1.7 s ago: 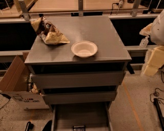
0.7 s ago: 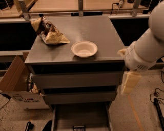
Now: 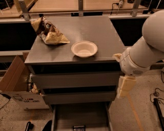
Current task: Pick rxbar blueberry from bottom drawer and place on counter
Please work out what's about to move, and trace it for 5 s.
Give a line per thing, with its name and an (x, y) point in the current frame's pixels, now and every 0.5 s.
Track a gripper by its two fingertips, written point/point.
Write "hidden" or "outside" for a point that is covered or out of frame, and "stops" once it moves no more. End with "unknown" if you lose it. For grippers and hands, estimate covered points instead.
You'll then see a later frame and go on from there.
robot gripper: (113, 56)/(120, 97) (93, 75)/(101, 112) (84, 84)/(92, 119) (80, 89)/(88, 121) (76, 94)/(84, 124) (74, 102)/(81, 130) (73, 105)/(80, 130) (72, 108)/(79, 130) (74, 111)/(77, 130) (76, 117)/(78, 130) (77, 120)/(79, 130)

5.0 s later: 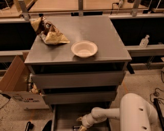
dark blue rxbar snack bar: (79, 129) (79, 129) (79, 128) (79, 127) (79, 127) (78, 125) (80, 123) (86, 120) (96, 119) (96, 121) (96, 120)
robot gripper: (77, 120)/(79, 130) (77, 122)/(79, 130) (77, 123)/(79, 130) (77, 123)/(78, 130) (77, 123)/(78, 130) (76, 121)/(77, 129) (78, 118)/(79, 127) (83, 116)/(86, 125) (92, 115)/(96, 124) (92, 117)/(97, 127) (92, 115)/(97, 125)

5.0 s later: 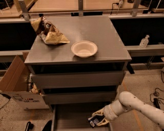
dark blue rxbar snack bar: (96, 120) (95, 114) (95, 109) (95, 104) (98, 100) (107, 92) (118, 73) (122, 55) (120, 49) (120, 48) (118, 47)
robot gripper: (92, 115)/(97, 125) (91, 110)/(98, 119) (90, 104)/(98, 114) (89, 99)/(99, 110) (92, 95)/(103, 106) (100, 88)/(111, 98) (111, 68)/(121, 79) (116, 50)/(123, 61) (116, 44)/(121, 54) (116, 42)/(118, 52) (114, 42)/(115, 50)

